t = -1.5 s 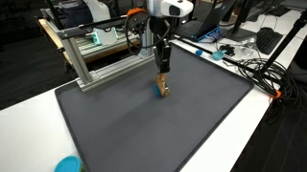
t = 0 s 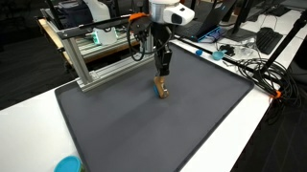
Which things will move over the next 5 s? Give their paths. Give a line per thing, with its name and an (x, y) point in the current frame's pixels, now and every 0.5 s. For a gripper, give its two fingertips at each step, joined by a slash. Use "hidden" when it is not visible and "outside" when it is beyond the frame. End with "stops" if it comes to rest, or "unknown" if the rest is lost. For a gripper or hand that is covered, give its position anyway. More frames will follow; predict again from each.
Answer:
wooden dough roller: (161, 86) (161, 85) (162, 85) (163, 85) (164, 84) (166, 82) (173, 73) (164, 44) (158, 42) (142, 35) (138, 37)
gripper: (163, 69)/(160, 63) (163, 70)/(160, 63) (164, 69)/(161, 63) (165, 69)/(161, 63) (166, 68)/(162, 62) (168, 67)/(164, 61) (175, 54)/(172, 49) (164, 11)/(167, 9) (151, 14)/(158, 12) (134, 9)/(142, 8) (131, 12)/(138, 11)

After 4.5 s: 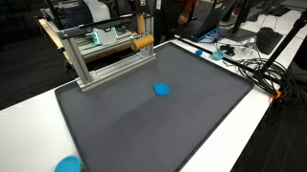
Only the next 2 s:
wooden dough roller: (142, 35) (138, 37) (136, 36) (135, 35) (133, 34)
gripper: (134, 9)/(143, 7) (131, 12)/(139, 11) (126, 8)/(134, 8) (126, 8)/(133, 7) (122, 8)/(133, 6)

